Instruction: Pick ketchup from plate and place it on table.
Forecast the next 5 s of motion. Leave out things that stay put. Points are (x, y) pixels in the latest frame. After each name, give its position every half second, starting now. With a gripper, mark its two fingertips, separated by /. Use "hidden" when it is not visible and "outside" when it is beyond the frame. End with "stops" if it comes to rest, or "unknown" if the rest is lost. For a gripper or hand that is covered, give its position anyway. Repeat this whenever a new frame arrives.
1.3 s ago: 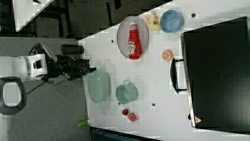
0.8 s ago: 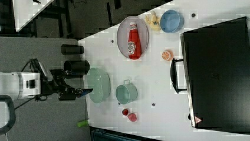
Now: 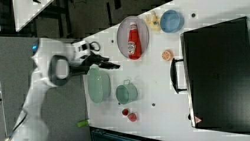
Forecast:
red ketchup bottle: (134, 42) (134, 42) (134, 42) (134, 42) (131, 42) (124, 42) (116, 41) (124, 54) (133, 67) (141, 77) (145, 79)
black robot gripper: (120, 67)/(109, 59) (136, 57)/(130, 54) (137, 47)/(132, 44) (140, 45)/(135, 42) (140, 44)/(134, 41) (132, 44)/(125, 41) (124, 44)/(117, 41) (133, 57)/(125, 54) (142, 71)/(135, 68) (146, 77)/(138, 74) (139, 69)/(129, 65)

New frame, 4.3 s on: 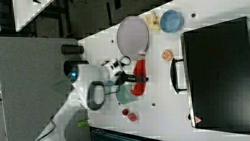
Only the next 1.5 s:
red ketchup bottle: (139, 76) (144, 78) (148, 81) (152, 83)
black robot gripper: (148, 79)/(141, 78) (142, 72)/(132, 68) (135, 64)/(124, 59) (130, 57)/(117, 50)

